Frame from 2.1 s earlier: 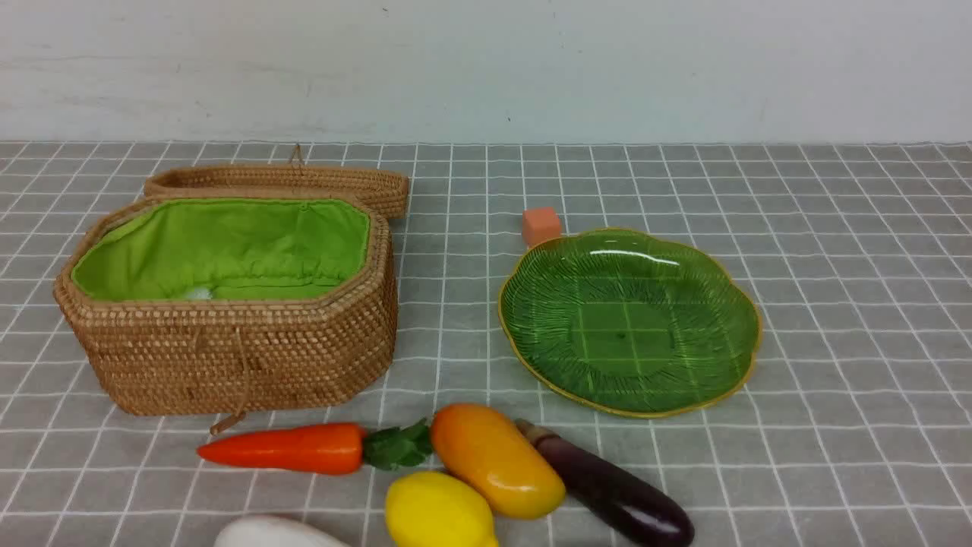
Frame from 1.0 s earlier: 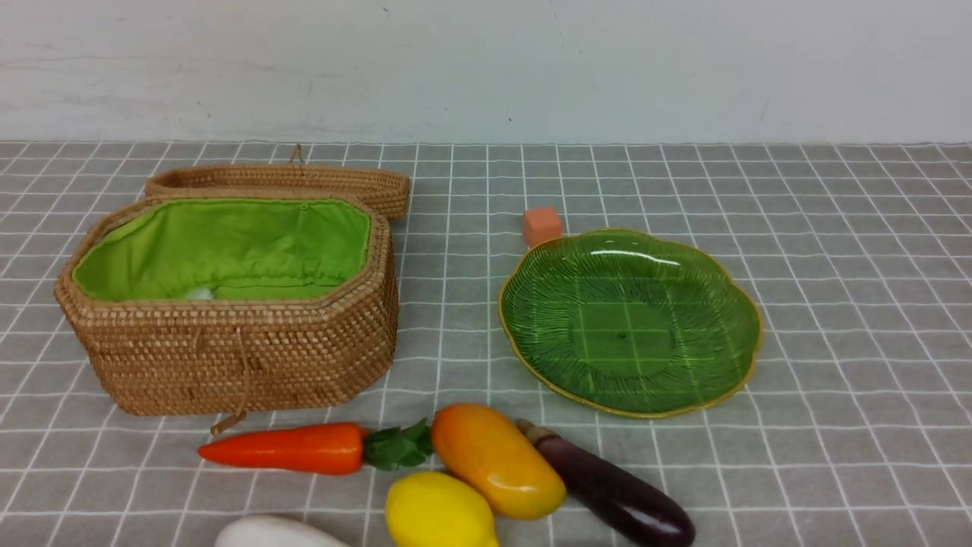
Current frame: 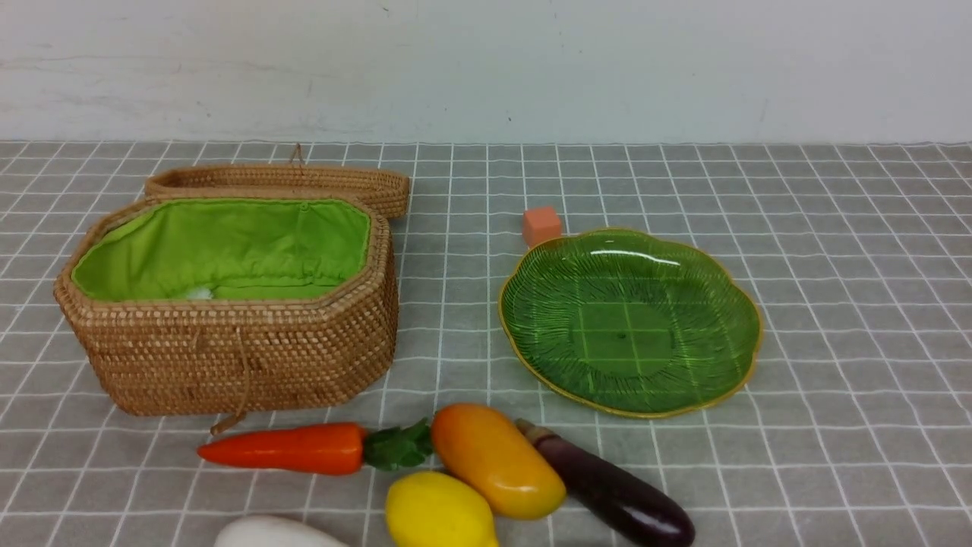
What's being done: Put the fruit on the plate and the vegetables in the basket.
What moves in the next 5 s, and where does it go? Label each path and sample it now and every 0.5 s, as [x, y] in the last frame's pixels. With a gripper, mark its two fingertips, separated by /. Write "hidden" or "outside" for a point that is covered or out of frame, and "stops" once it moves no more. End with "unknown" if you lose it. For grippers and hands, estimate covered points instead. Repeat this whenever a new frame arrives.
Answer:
white radish: [284, 539] [284, 539] [284, 539] [287, 465] [276, 336] [224, 234] [262, 284] [267, 284] [267, 284] [269, 280] hidden
robot's left gripper: outside outside/[158, 523] outside/[278, 524] outside/[294, 514] [193, 267]/[237, 207] [170, 242]/[194, 183] [135, 170]/[197, 124] [285, 339]/[285, 402] [330, 401]/[329, 458] [345, 410]/[345, 457] [310, 351]/[316, 400]

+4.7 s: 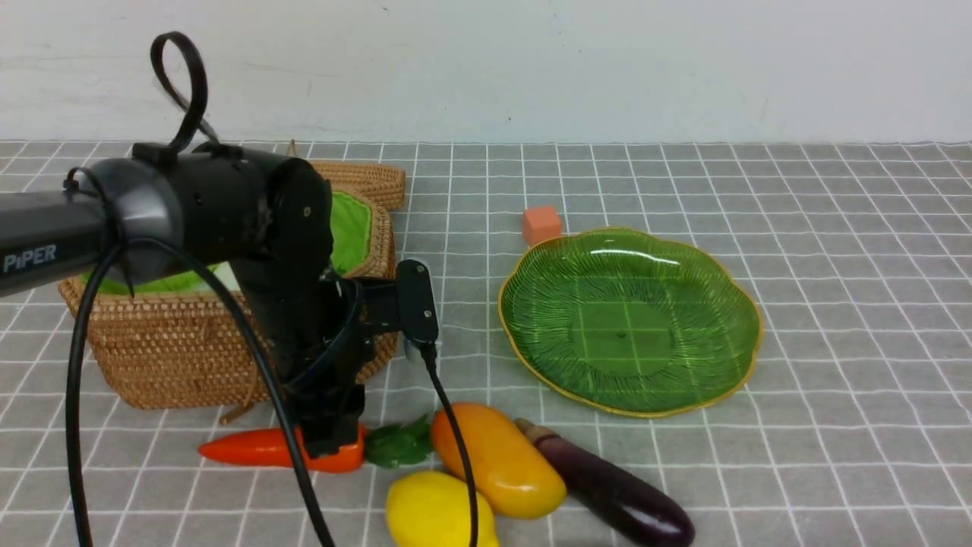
orange carrot: [320, 445] [320, 445] [320, 447] [309, 451] [279, 353] [243, 211] [248, 246] [255, 281] hidden hidden hidden
robot's left gripper: [343, 412]/[344, 444] [287, 350]/[287, 433] [320, 419]/[309, 485] [328, 446]/[325, 494] [275, 382]/[273, 431] [251, 179]/[259, 226] [250, 198]/[267, 251] [235, 261]/[302, 291] [353, 542]/[422, 529] [381, 537]/[448, 487] outside/[465, 503]

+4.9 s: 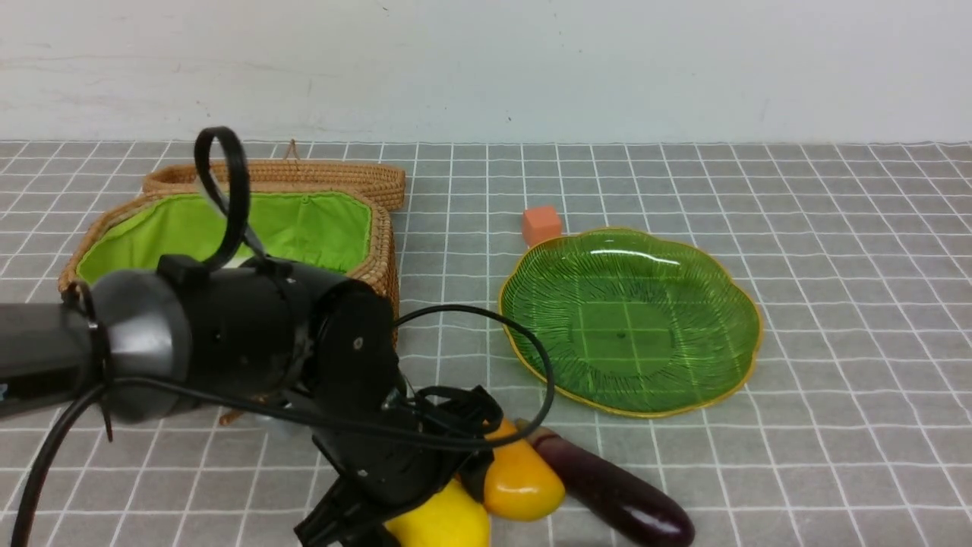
yellow lemon: [436, 517] [417, 447] [453, 394] [518, 350] [562, 314] [599, 309] [642, 310] [633, 310] [629, 308] [630, 305] [633, 301]
orange mango: [497, 462] [494, 464] [494, 465] [494, 465] [494, 465] [494, 468] [508, 438] [556, 312] [573, 250] [557, 266] [571, 332]
robot's left gripper: outside/[467, 504] [342, 498]/[425, 465] [484, 268]/[562, 250] [544, 312]/[617, 297] [463, 284]/[537, 276] [431, 418]/[506, 389] [449, 471]/[515, 443] [508, 228]/[575, 188] [532, 293]/[598, 270] [518, 246]/[589, 226] [517, 286]/[594, 267]

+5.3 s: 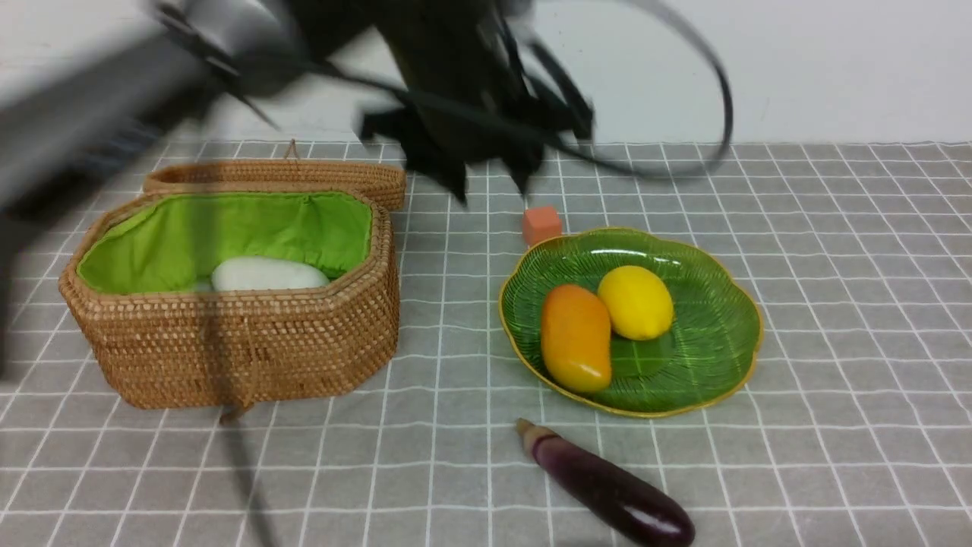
robot's left gripper: [466, 188]/[523, 188] [200, 140]/[200, 140] [121, 421]/[121, 421] [121, 421]/[121, 421] [121, 421]/[121, 421] outside outside outside outside stops

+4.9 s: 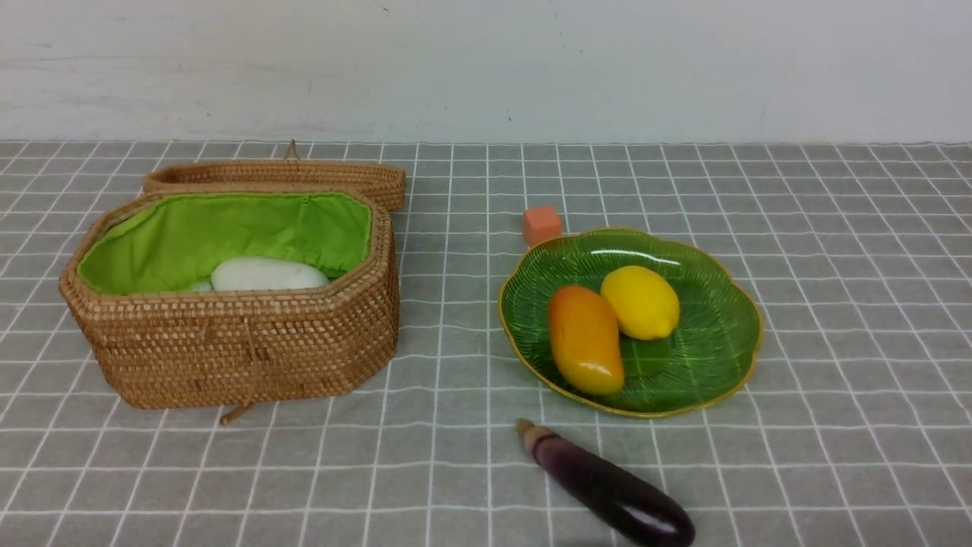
purple eggplant: [609, 488] [609, 488] [609, 488] [610, 488] [468, 308] [314, 148] [266, 253] [262, 280] stops
robot's right gripper: outside outside [756, 475]/[796, 449] [597, 500]/[645, 456] [569, 476]/[601, 445] [282, 100]/[322, 86] [248, 173]/[315, 148] [483, 127]/[533, 93] [600, 506]/[677, 465] outside outside

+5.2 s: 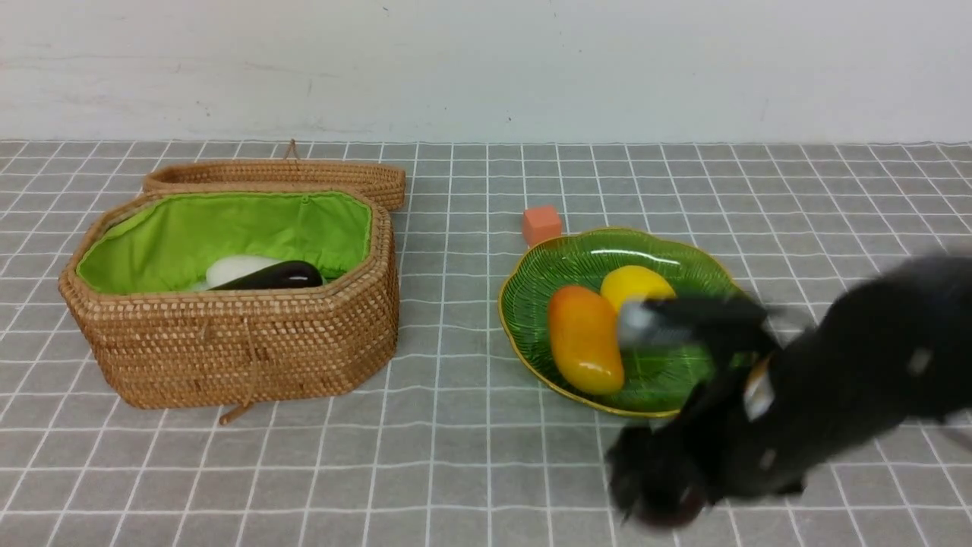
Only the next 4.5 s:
dark purple round fruit: [662, 491] [752, 317] [724, 334] [711, 340] stops
robot's right gripper: [613, 510]/[687, 498] [715, 300]/[782, 308] [688, 330]/[761, 339] [798, 295]/[851, 297] outside outside outside outside stops

